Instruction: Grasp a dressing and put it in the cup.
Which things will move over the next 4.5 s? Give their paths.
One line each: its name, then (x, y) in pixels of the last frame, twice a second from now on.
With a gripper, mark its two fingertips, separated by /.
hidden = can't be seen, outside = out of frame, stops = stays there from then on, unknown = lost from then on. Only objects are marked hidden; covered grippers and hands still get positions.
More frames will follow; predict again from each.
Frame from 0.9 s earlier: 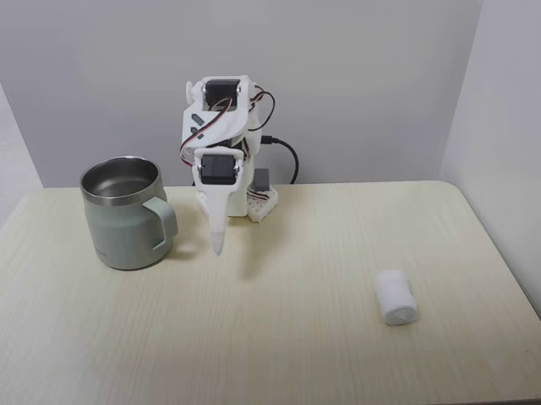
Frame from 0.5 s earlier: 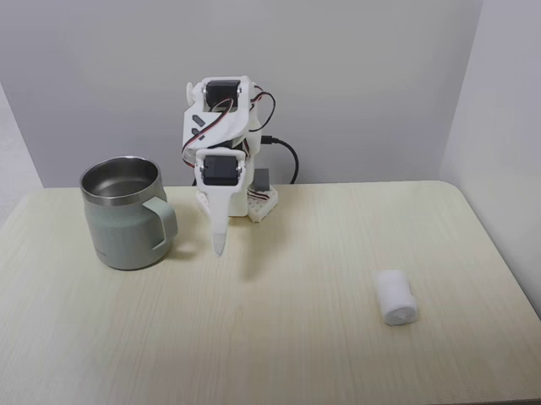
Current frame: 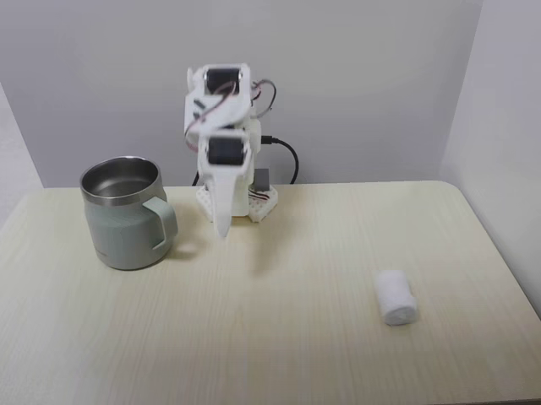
white rolled gauze dressing: (396, 297) (396, 297) (396, 297) (397, 298) (377, 256) (310, 189) (146, 143) (122, 153) hidden hidden
white robot gripper: (223, 237)/(224, 231) (330, 239)/(297, 233) (400, 253)/(350, 248) (414, 284)/(372, 281) (397, 258)/(363, 255) (326, 198)/(304, 192) (156, 162)/(161, 154) (126, 172)/(133, 163) (105, 183)/(124, 171) (105, 191)/(127, 177)

